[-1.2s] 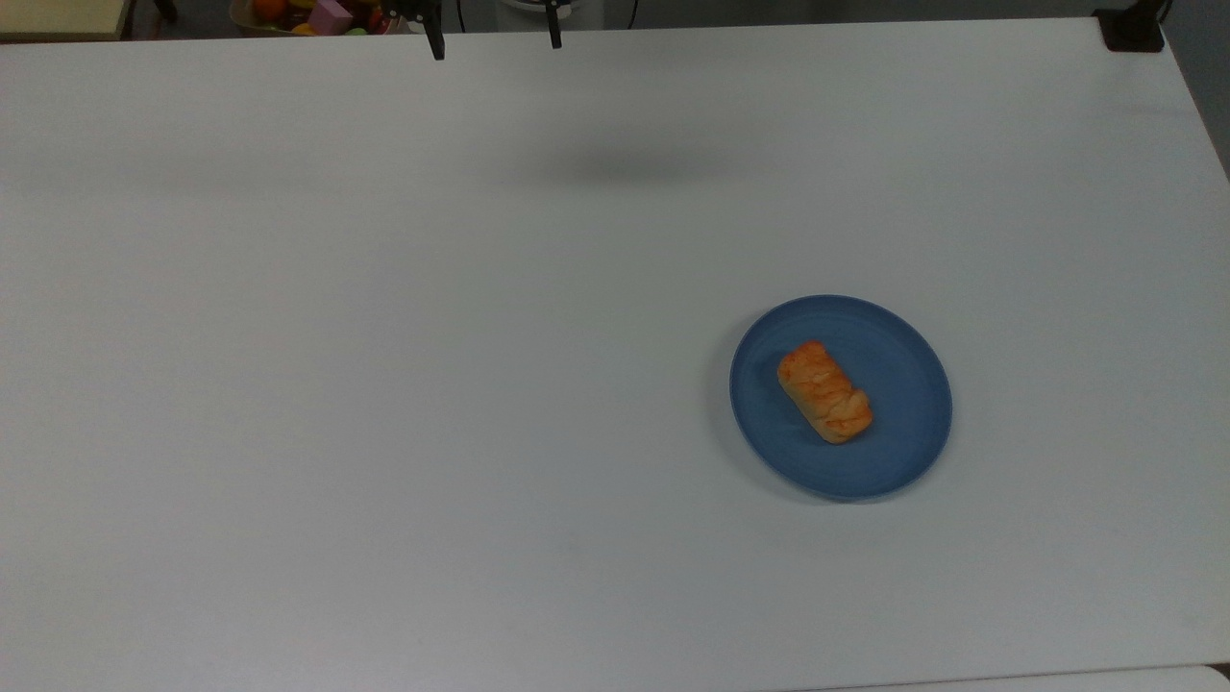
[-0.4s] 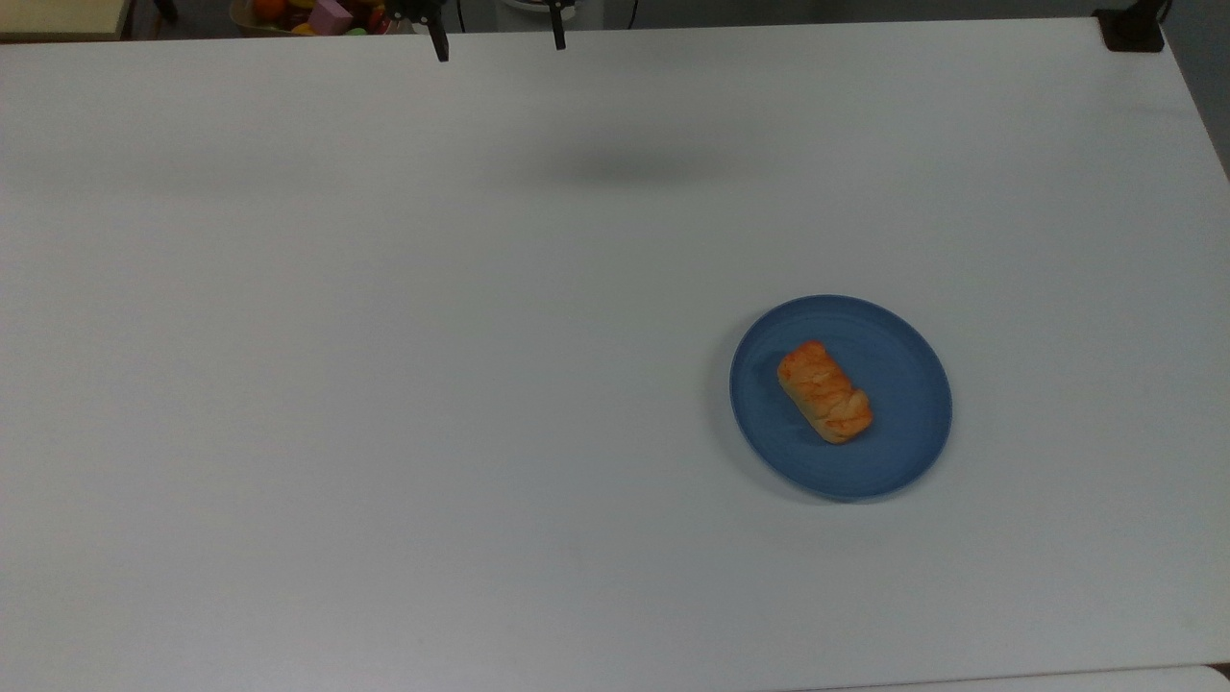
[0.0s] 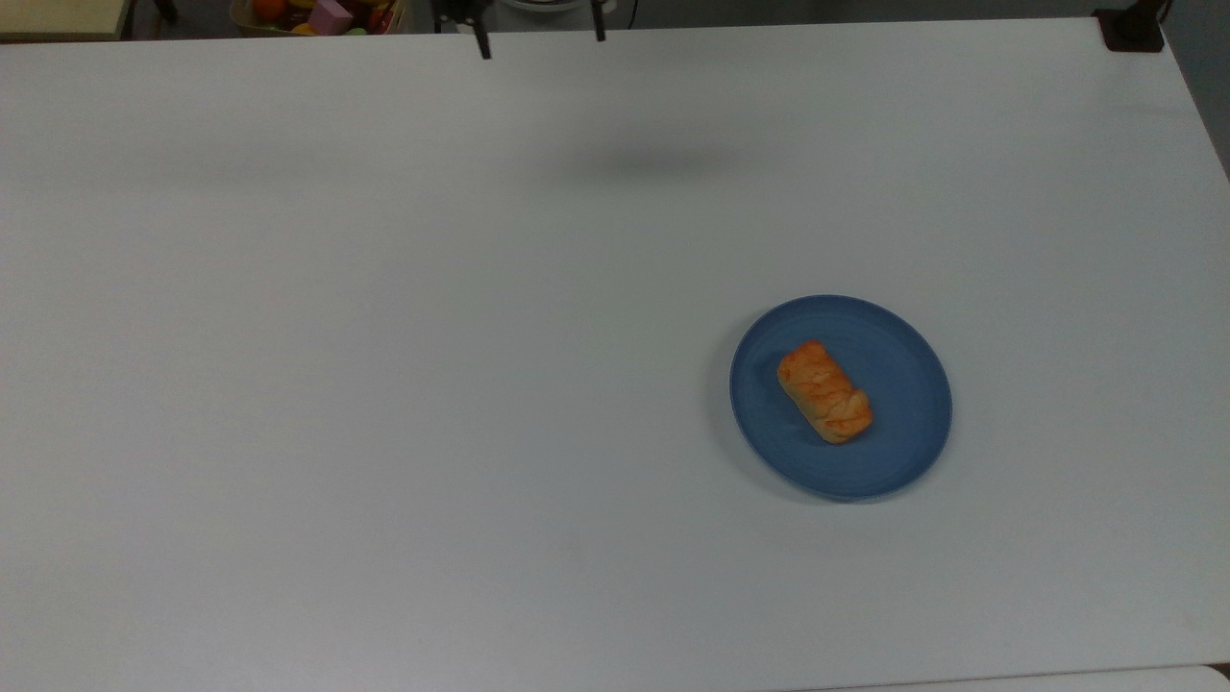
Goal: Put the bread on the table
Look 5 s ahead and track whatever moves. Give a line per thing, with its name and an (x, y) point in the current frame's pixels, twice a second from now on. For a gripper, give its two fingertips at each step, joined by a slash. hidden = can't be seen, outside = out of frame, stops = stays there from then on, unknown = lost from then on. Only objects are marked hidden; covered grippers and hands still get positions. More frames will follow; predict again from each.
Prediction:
golden bread roll: (824, 392) (824, 392) (824, 392) (824, 392) (824, 392) (824, 392) (824, 392) (828, 391) (817, 357) (778, 275) (623, 264)
gripper: (494, 51)/(598, 36) (613, 92)/(712, 64) (707, 199)/(801, 161) (750, 298)/(835, 259) (782, 370)/(859, 336) (789, 398)/(865, 369) (786, 402)/(856, 378) (806, 401)/(837, 390) (825, 378)/(855, 369) (761, 279)/(799, 272) (599, 260)/(638, 259)

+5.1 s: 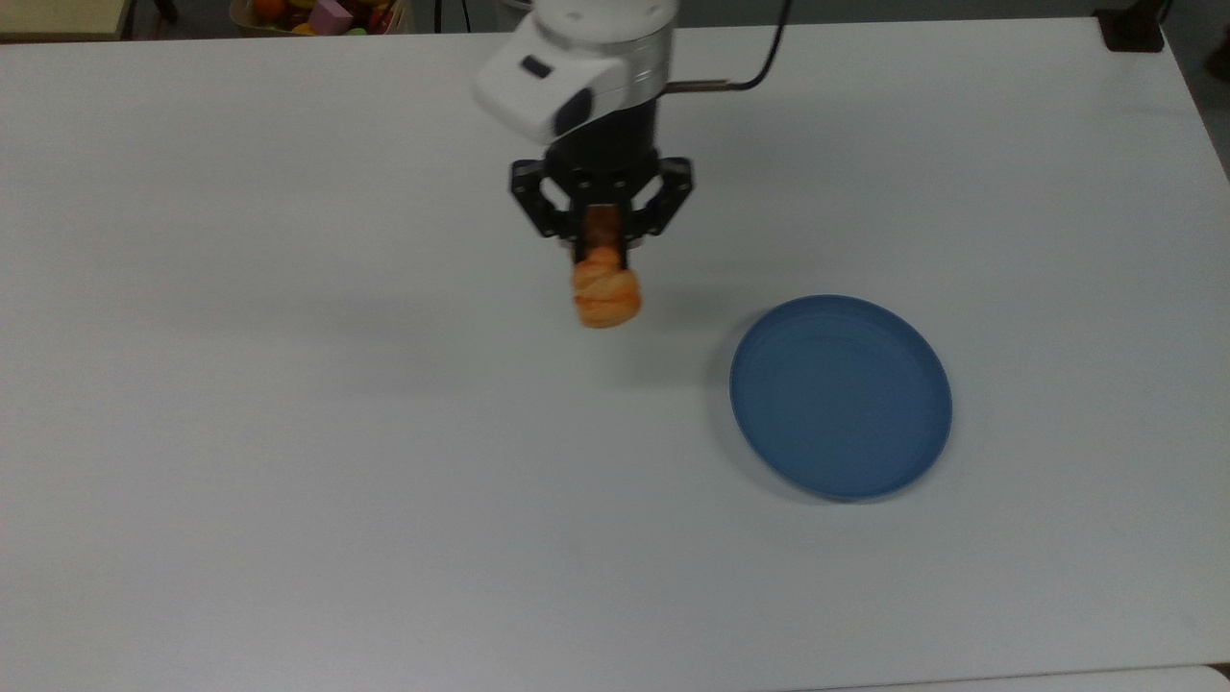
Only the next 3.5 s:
golden bread roll: (605, 263) (490, 342) (452, 403) (437, 422) stops
gripper: (577, 264)/(616, 264) (467, 342)/(503, 344) (431, 405)/(464, 407) (415, 422)/(453, 423) (372, 391)/(466, 395) (354, 155)/(455, 179) outside (445, 4)/(553, 6)

